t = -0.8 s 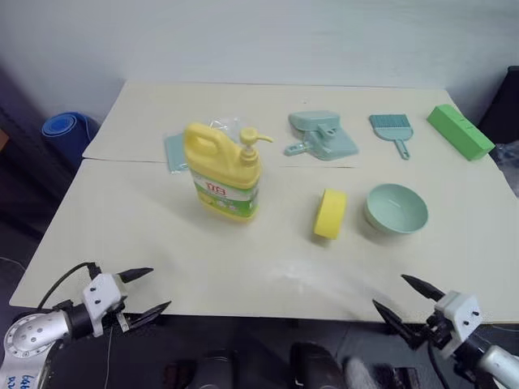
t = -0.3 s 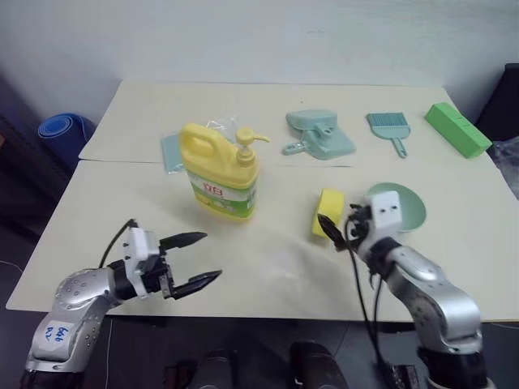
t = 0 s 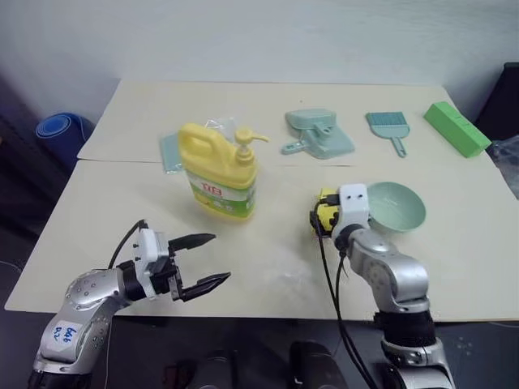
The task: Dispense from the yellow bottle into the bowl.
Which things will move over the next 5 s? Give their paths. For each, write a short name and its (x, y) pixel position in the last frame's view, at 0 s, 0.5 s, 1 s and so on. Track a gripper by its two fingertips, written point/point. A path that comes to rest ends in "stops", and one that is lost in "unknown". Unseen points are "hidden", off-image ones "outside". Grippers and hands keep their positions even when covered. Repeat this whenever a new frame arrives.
yellow sponge: (327, 212) (316, 195) (485, 190) (481, 218) (477, 235) (475, 236) hidden hidden hidden hidden hidden
pale green bowl: (394, 207) (389, 205) (386, 203) (393, 206) (398, 207) (373, 186) (316, 149) (300, 149) (284, 149) (308, 160) (342, 173)
left gripper: (217, 236)/(231, 273) (221, 229)/(238, 266) (243, 225)/(258, 266) (241, 225)/(255, 265) (239, 222)/(252, 262) (234, 165)/(246, 199) (238, 82)/(244, 94) (250, 98)/(254, 106) (263, 114)/(265, 118) (253, 114)/(255, 117) (235, 104)/(237, 107)
right gripper: (311, 215)/(341, 207) (305, 207)/(331, 201) (471, 208)/(499, 200) (408, 218)/(436, 204) (366, 221)/(390, 208) (341, 203)/(357, 195) (297, 179)/(308, 169) (284, 180)/(294, 169) (271, 181)/(279, 169) (293, 188)/(302, 177) (324, 196)/(334, 188)

